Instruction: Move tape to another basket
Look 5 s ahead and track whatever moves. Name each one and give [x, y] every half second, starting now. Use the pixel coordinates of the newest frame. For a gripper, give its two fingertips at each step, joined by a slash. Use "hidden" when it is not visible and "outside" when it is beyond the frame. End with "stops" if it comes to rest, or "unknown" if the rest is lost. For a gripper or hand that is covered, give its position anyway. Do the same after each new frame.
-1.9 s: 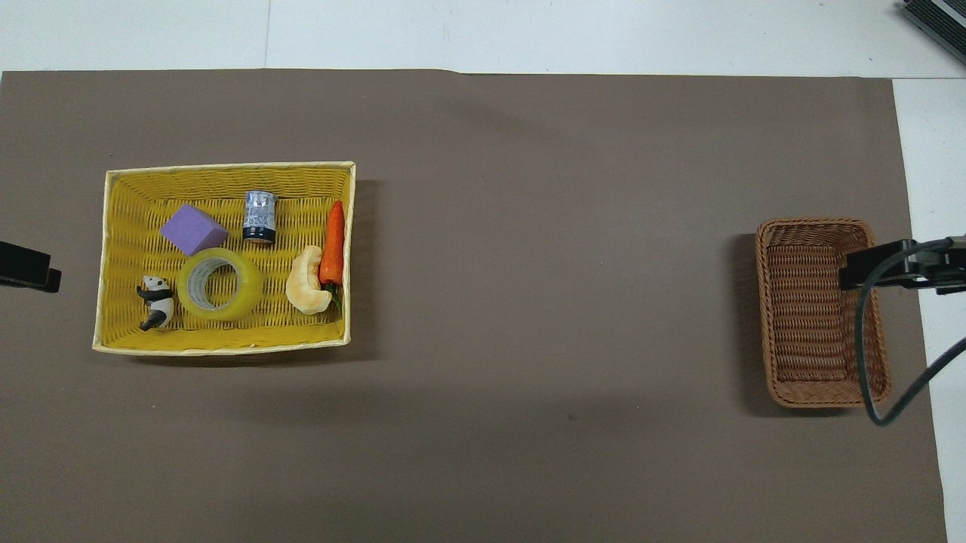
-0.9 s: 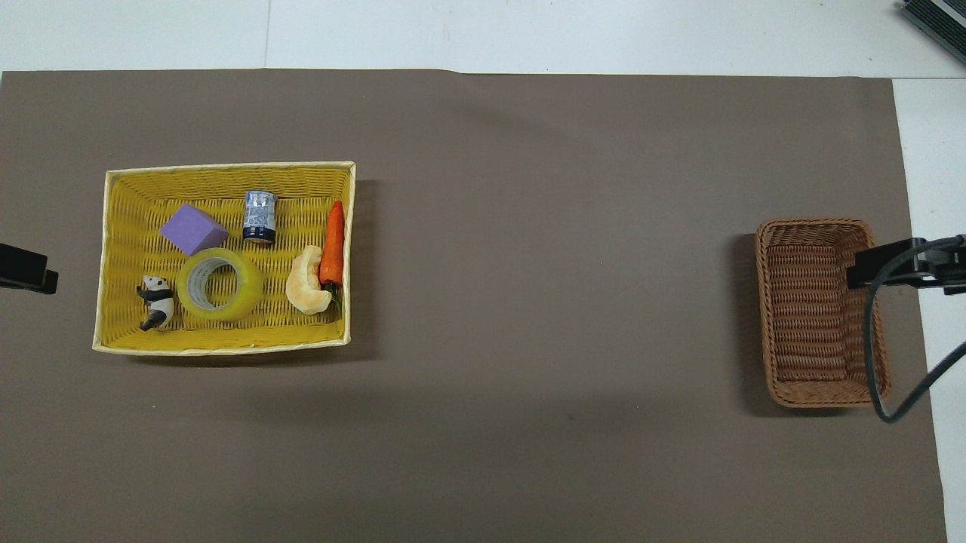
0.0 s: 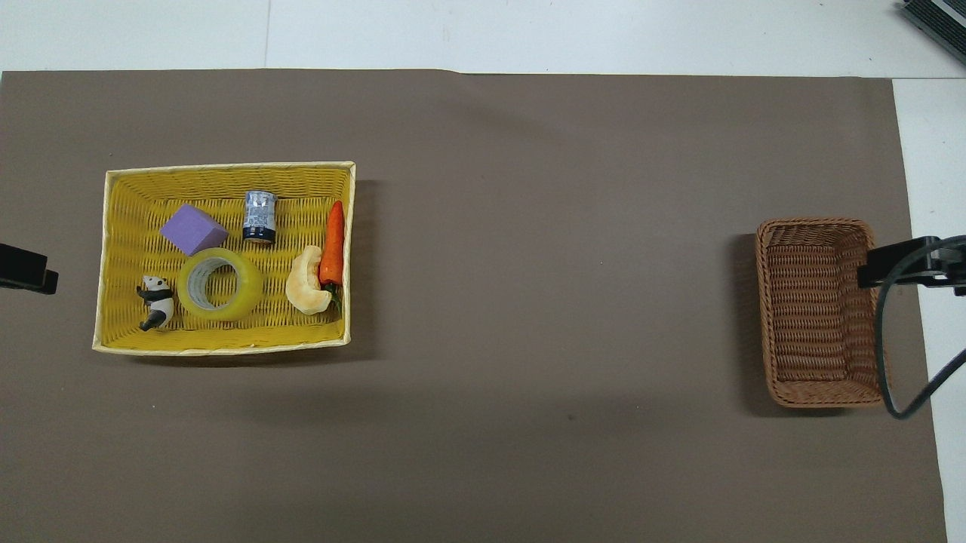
robot's left gripper: [42, 284]/outside [42, 284]/outside [37, 286]/outside [53, 290]/outside [100, 289]/[22, 293] [117, 288]/[44, 294] [158, 287]/[94, 299] [192, 292]/[134, 305] [205, 293]/[150, 307] [209, 296]/[175, 305] [220, 296]/[188, 304]

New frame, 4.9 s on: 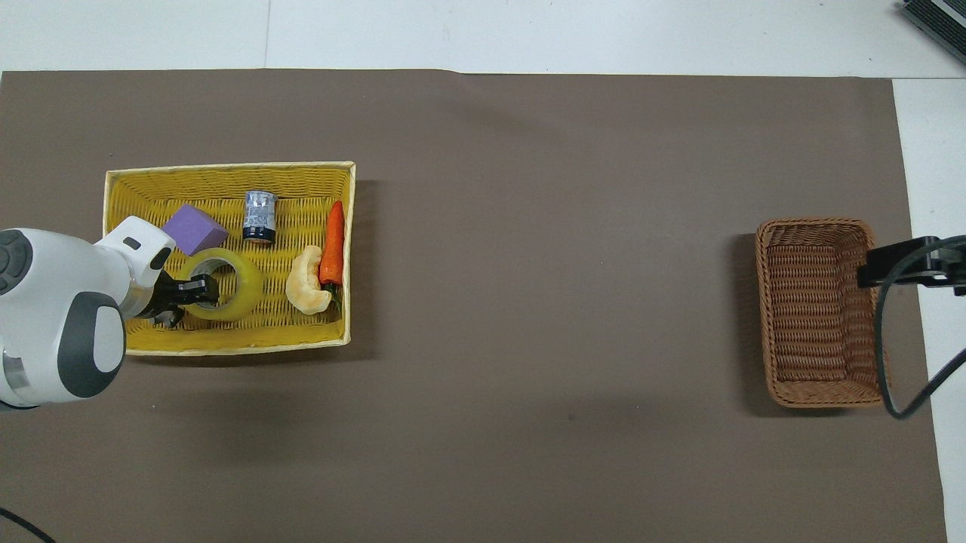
yellow tape roll: [220, 285] [231, 291] [221, 279] [202, 266] [196, 252] [261, 246] [351, 245] [416, 254] [467, 276] [507, 287] [520, 280]
robot's left gripper: [218, 296]/[184, 304] [214, 299]/[201, 301] [199, 286]/[186, 289] [166, 268]/[151, 271] [145, 259]/[128, 262] [242, 262]/[226, 268] [348, 262]/[333, 268] [396, 267]/[382, 274] [449, 297]/[434, 302] [487, 297]/[472, 302] [497, 290]/[482, 296]
robot's right gripper: [956, 284]/[865, 277] [949, 283]/[858, 277] [947, 278]/[856, 272] [938, 280]/[849, 275] [871, 267]/[789, 267] [708, 240]/[638, 236] [572, 261]/[508, 238] [575, 256]/[515, 223] [565, 264]/[503, 230] [580, 294]/[514, 269] [594, 294]/[529, 274]

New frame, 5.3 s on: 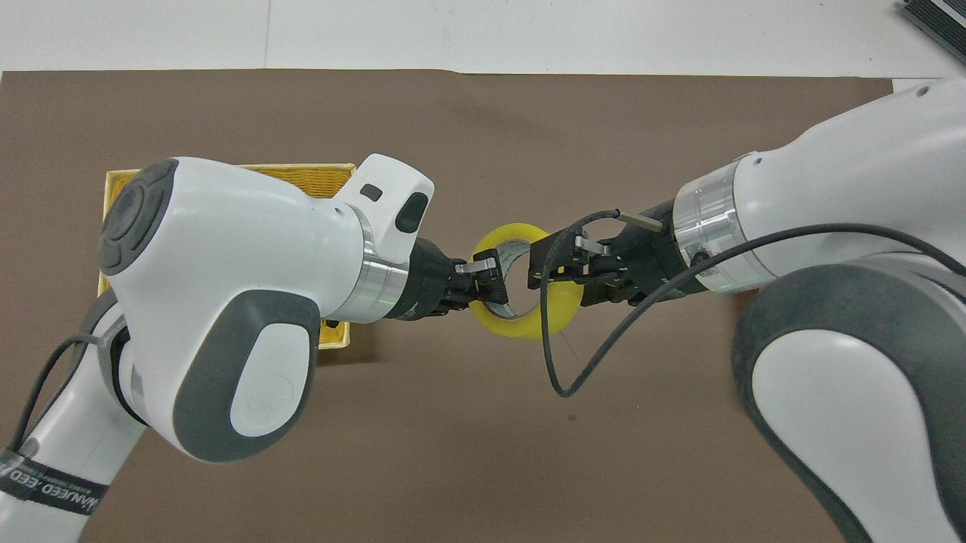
yellow tape roll: [525, 281] [536, 284] [570, 270] [664, 247] [777, 260] [870, 294] [837, 303] [827, 302] stops
robot's left gripper: [502, 293]/[487, 299] [510, 294]/[494, 300] [527, 266]/[465, 298] [517, 236]/[460, 283] [474, 224]/[420, 273] [370, 195]/[320, 242] [271, 197]/[217, 232] [156, 206]/[94, 231] [109, 241]/[30, 252] [73, 245]/outside [73, 245]/outside
robot's right gripper: [580, 296]/[531, 281] [567, 299]/[538, 290] [588, 287]/[584, 285] [713, 256]/[710, 254] [875, 282]/[872, 282] [857, 312]/[854, 312] [847, 308]/[845, 308] [837, 307]/[828, 305] [874, 290]/[833, 285] [910, 243]/[857, 243] [859, 252]/[793, 244]

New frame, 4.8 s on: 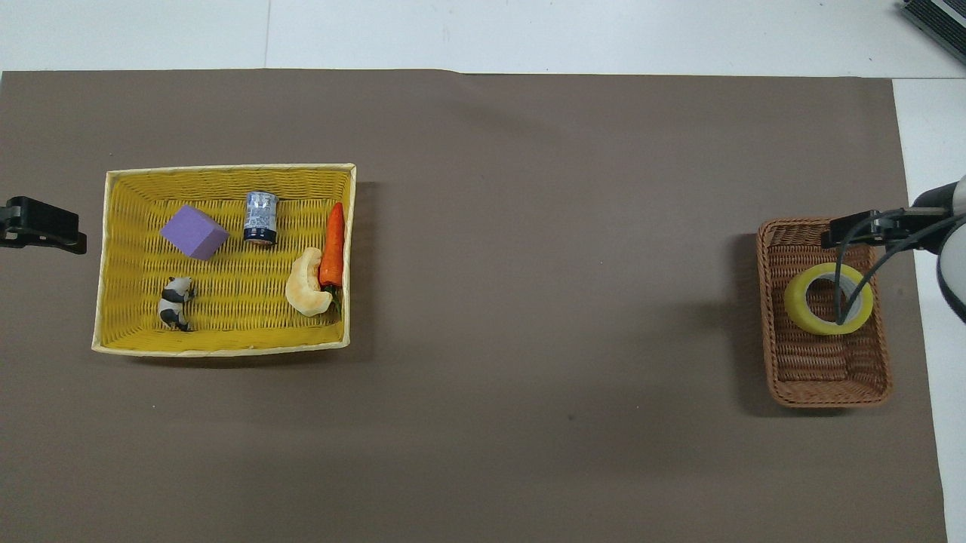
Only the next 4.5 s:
robot's left gripper: [73, 245]/outside [73, 245]/outside [78, 242]/outside [82, 243]/outside [91, 243]/[4, 251] [74, 243]/outside stops
robot's right gripper: [889, 244]/[829, 241] [819, 268]/[750, 254] [783, 285]/[709, 266] [918, 292]/[826, 263] outside/[944, 274] outside/[920, 311] outside/[920, 319] outside/[915, 320] outside/[916, 320] outside/[914, 312]

